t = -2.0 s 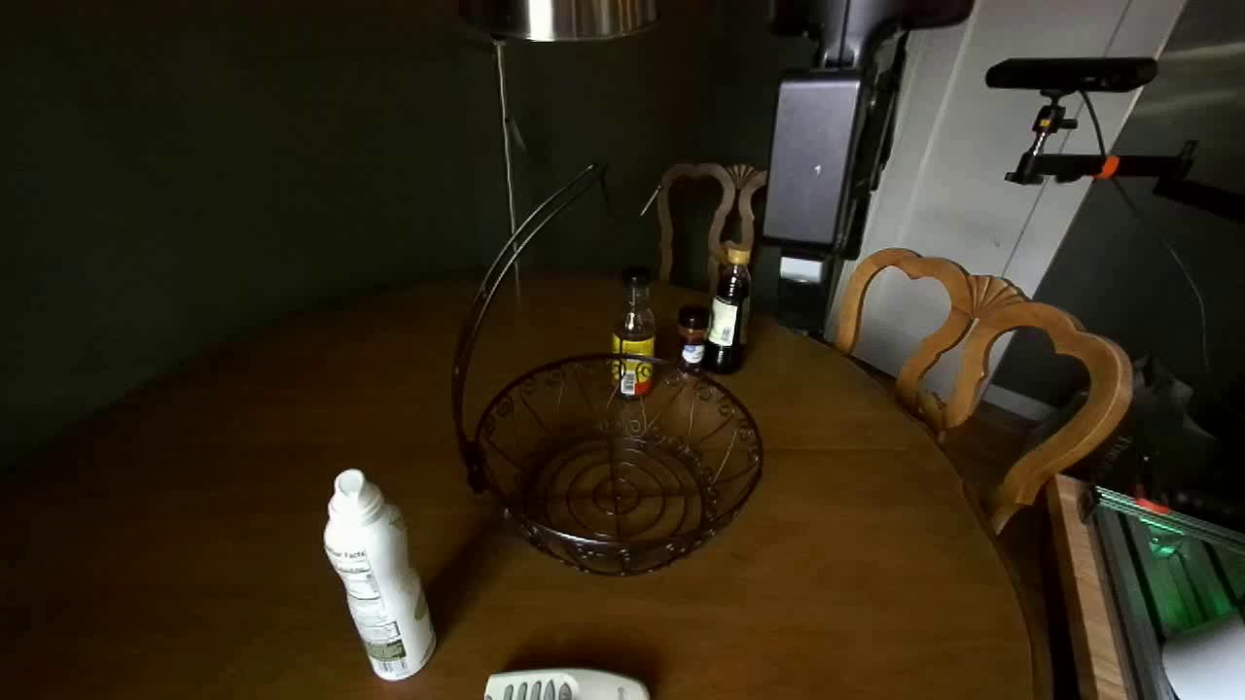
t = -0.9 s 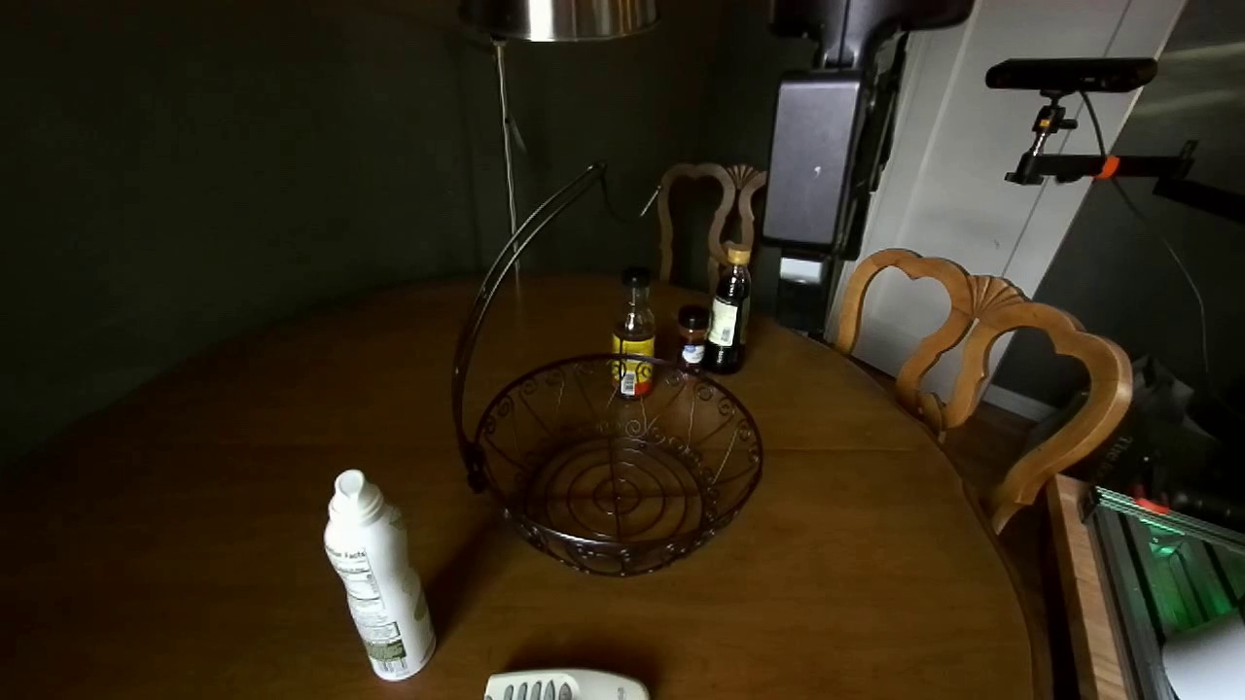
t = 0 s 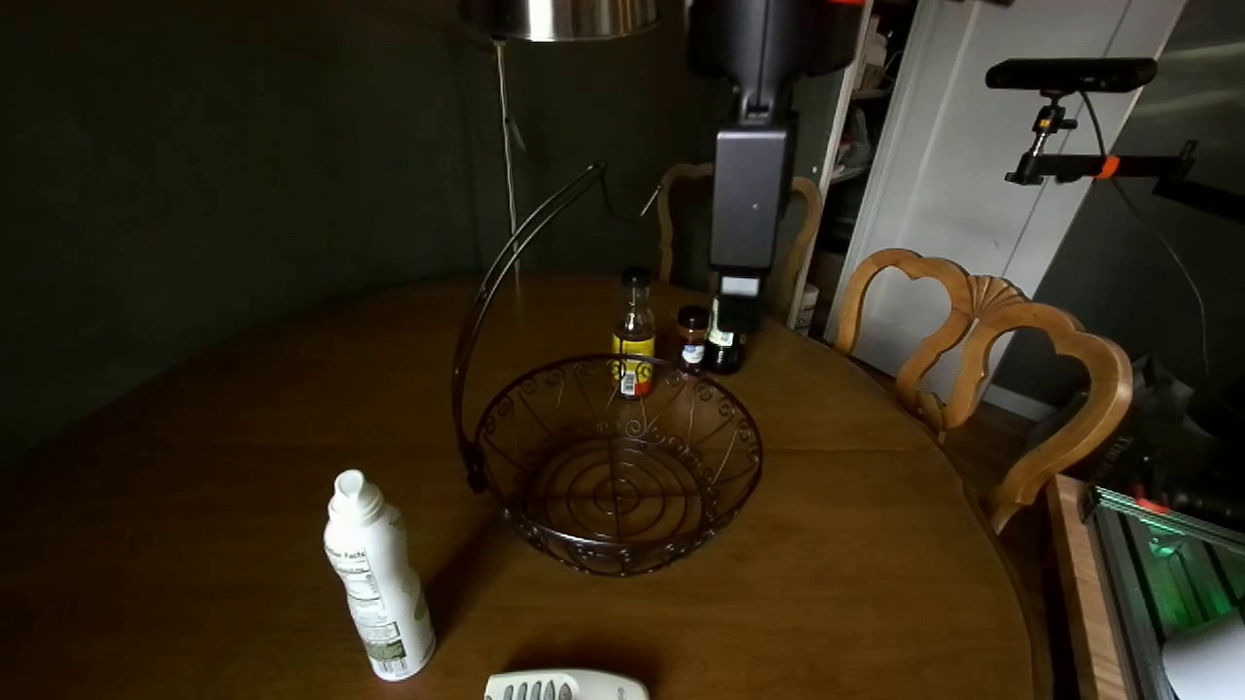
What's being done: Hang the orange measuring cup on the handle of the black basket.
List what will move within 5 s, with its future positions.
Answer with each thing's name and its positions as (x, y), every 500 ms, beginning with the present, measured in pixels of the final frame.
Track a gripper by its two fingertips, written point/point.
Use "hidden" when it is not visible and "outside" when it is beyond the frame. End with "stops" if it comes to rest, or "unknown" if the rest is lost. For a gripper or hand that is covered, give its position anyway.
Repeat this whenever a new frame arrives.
gripper: (753, 259)/(741, 329) (662, 313)/(664, 386) (657, 308)/(660, 381) (656, 344)/(673, 415) (725, 493)/(779, 557) (812, 593)/(896, 664) (745, 656)/outside (703, 666)/outside (626, 670)/outside (635, 691)/outside outside

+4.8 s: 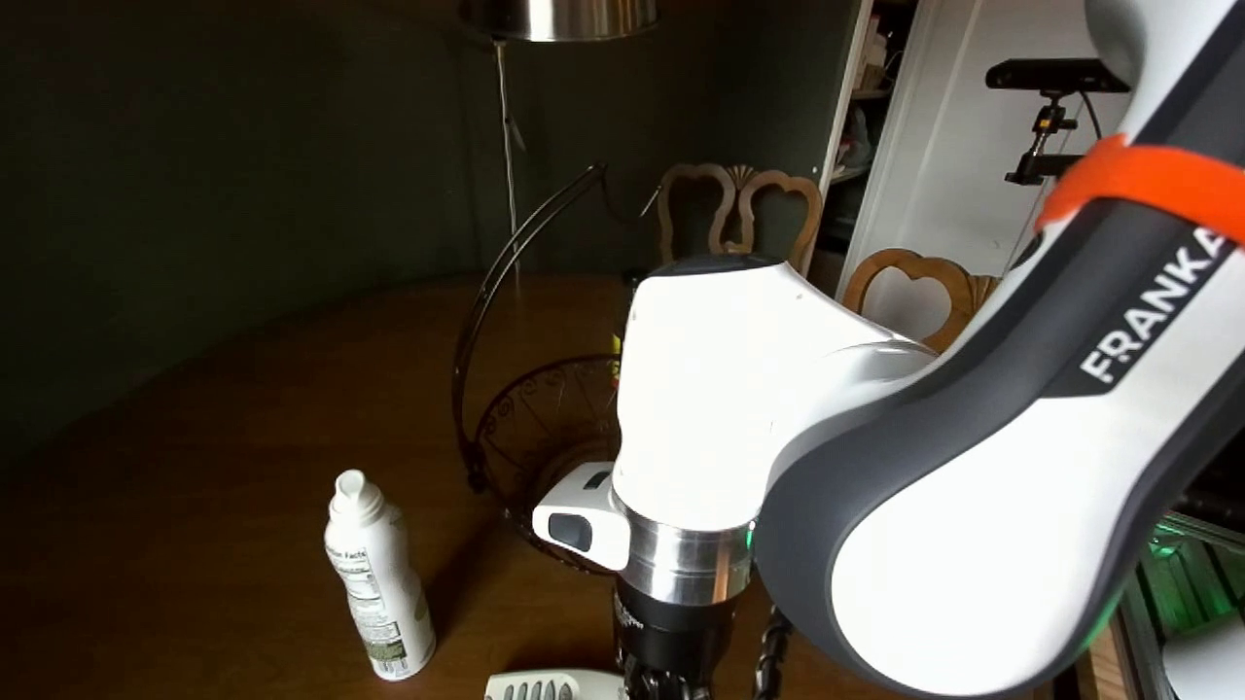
orange measuring cup: hidden hidden hidden hidden hidden (477, 623) (484, 435) (514, 268) (574, 169) (631, 77) (638, 100)
gripper: outside outside outside outside outside (513, 607)/(517, 626) (525, 435)/(524, 448) (569, 287)/(566, 287) (647, 178)/(645, 165) (678, 98)/(674, 83) (679, 112)/(673, 100)

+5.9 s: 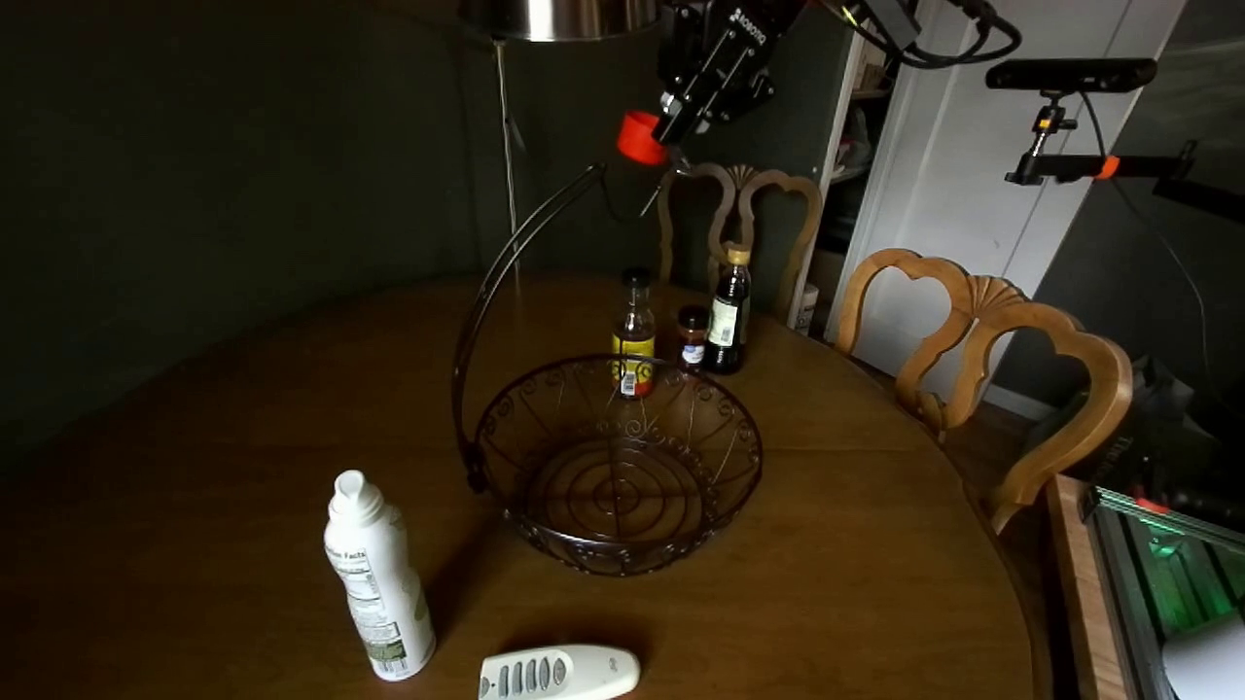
orange measuring cup: (650, 140) (647, 154) (644, 168) (641, 179) (635, 182) (632, 182) (630, 181) (628, 191) (613, 252) (607, 293) (609, 305)
gripper: (671, 151)/(660, 144) (680, 162)/(668, 154) (670, 170)/(657, 162) (662, 182)/(649, 174) (654, 179)/(641, 171) (653, 183)/(640, 174) (650, 182)/(637, 174) (649, 193)/(636, 186) (651, 215)/(628, 201) (677, 228)/(612, 191) (691, 165)/(634, 114)

